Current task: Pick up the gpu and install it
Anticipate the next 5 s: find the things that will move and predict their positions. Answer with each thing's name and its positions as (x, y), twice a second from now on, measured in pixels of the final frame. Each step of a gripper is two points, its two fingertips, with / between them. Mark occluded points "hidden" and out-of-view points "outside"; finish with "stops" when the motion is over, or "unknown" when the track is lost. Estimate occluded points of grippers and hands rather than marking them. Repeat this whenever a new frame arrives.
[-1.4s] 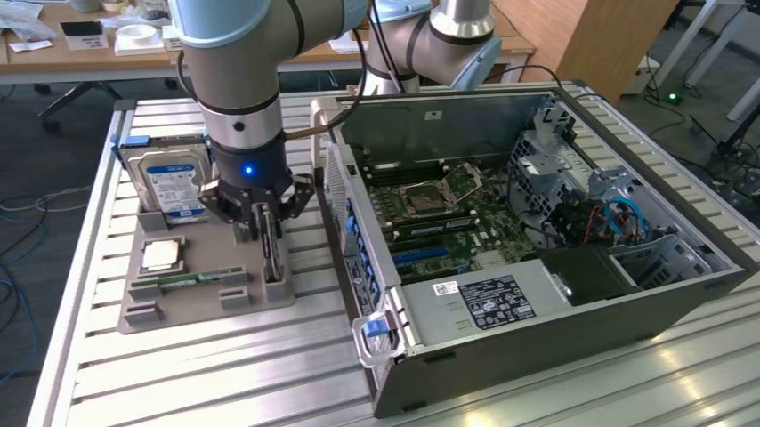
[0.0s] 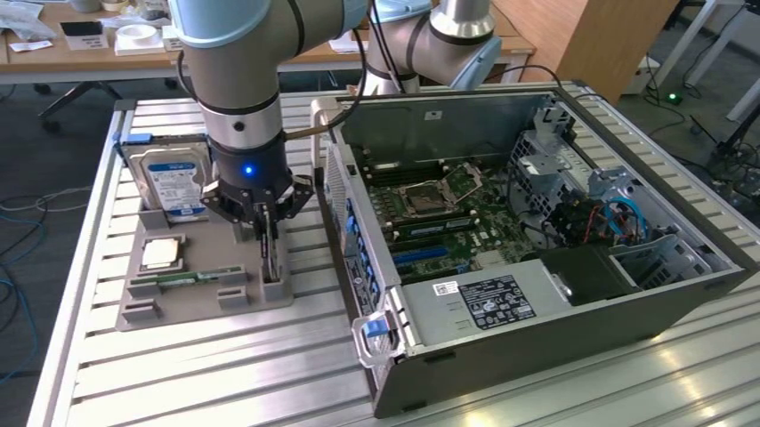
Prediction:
graphics card: (267, 240) (267, 240) (267, 240) (267, 239) (267, 238) (266, 231) (265, 224) (263, 216) (262, 209) (260, 197) (259, 187)
black two-finger gripper: (259, 240)/(274, 237) (259, 240)/(274, 237) (259, 240)/(274, 237) (259, 239)/(274, 237) (259, 238)/(274, 235) (258, 231)/(273, 229) (256, 223)/(272, 221) (255, 216)/(271, 213) (253, 208)/(270, 206) (251, 196)/(269, 193) (250, 185)/(268, 183)

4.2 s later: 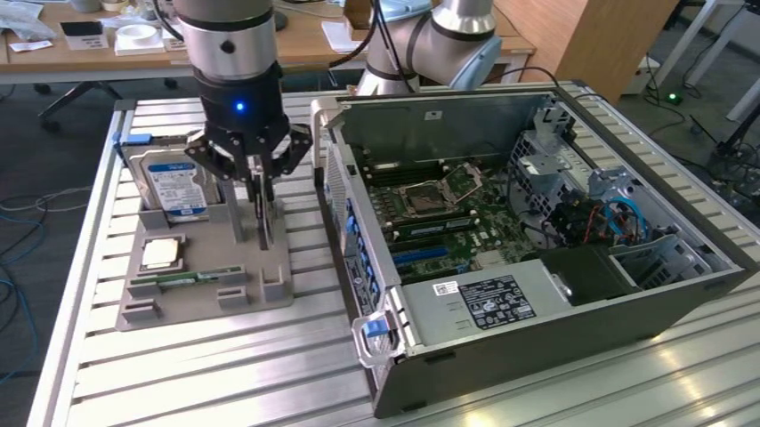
graphics card: (260, 204) (259, 193) (258, 182) (256, 172) (256, 166) (255, 159) (254, 153) (253, 146) (253, 142) stops
black two-finger gripper: (252, 202)/(270, 199) (251, 191)/(269, 189) (250, 181)/(267, 179) (248, 171)/(266, 168) (247, 164)/(265, 162) (245, 157)/(264, 155) (244, 150)/(263, 149) (243, 144)/(262, 142) (242, 140)/(261, 138) stops

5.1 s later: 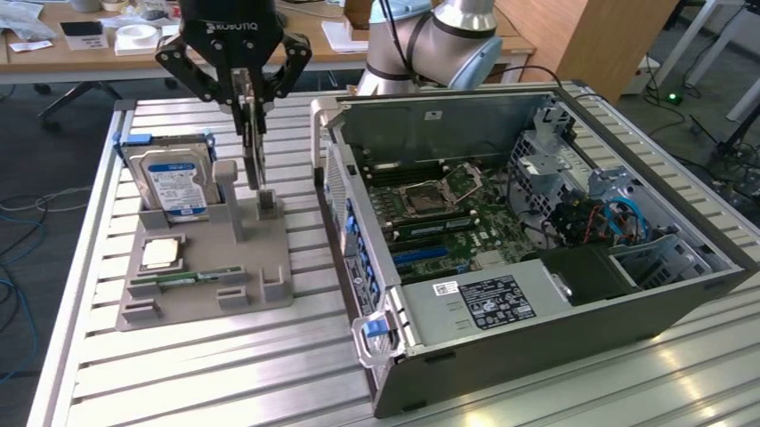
graphics card: (252, 136) (259, 135) (265, 133) (274, 130) (284, 129) (298, 127) (309, 126) (321, 125) (335, 124) (350, 123) (369, 123)
black two-finger gripper: (241, 134)/(261, 133) (248, 132)/(268, 131) (255, 131)/(275, 129) (265, 128)/(284, 127) (275, 126)/(294, 125) (287, 124)/(307, 123) (298, 123)/(317, 122) (310, 123)/(329, 121) (324, 121)/(343, 120) (338, 120)/(357, 119) (357, 118)/(375, 117)

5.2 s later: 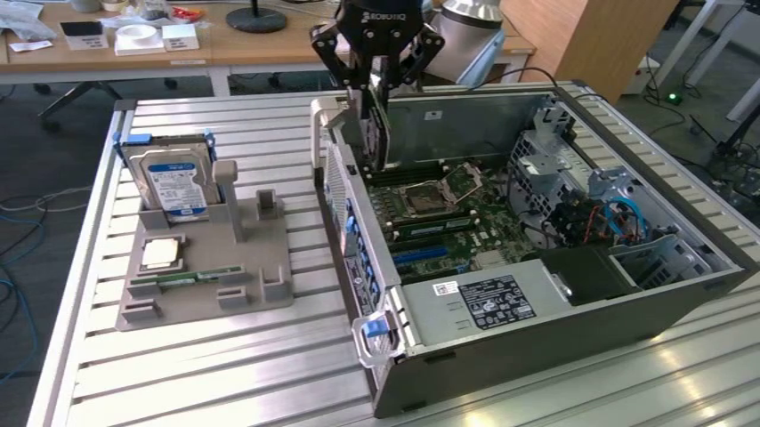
graphics card: (376, 122) (396, 120) (414, 119) (432, 119) (448, 118) (464, 117) (480, 117) (493, 116) (503, 115) (508, 114) (513, 114)
black two-finger gripper: (365, 117)/(382, 116) (383, 117)/(401, 115) (401, 115)/(419, 115) (419, 114)/(437, 114) (436, 113)/(453, 113) (452, 113)/(469, 113) (469, 112)/(484, 112) (483, 111)/(498, 111) (493, 110)/(507, 111) (499, 110)/(513, 111) (503, 110)/(517, 111)

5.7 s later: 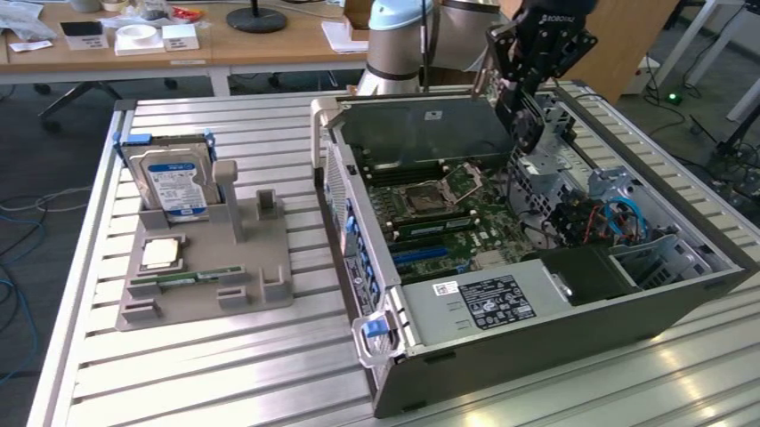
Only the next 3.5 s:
graphics card: (519, 113) (524, 113) (529, 113) (532, 113) stops
black two-finger gripper: (509, 109)/(522, 110) (515, 108)/(528, 110) (520, 108)/(533, 110) (522, 108)/(536, 110) stops

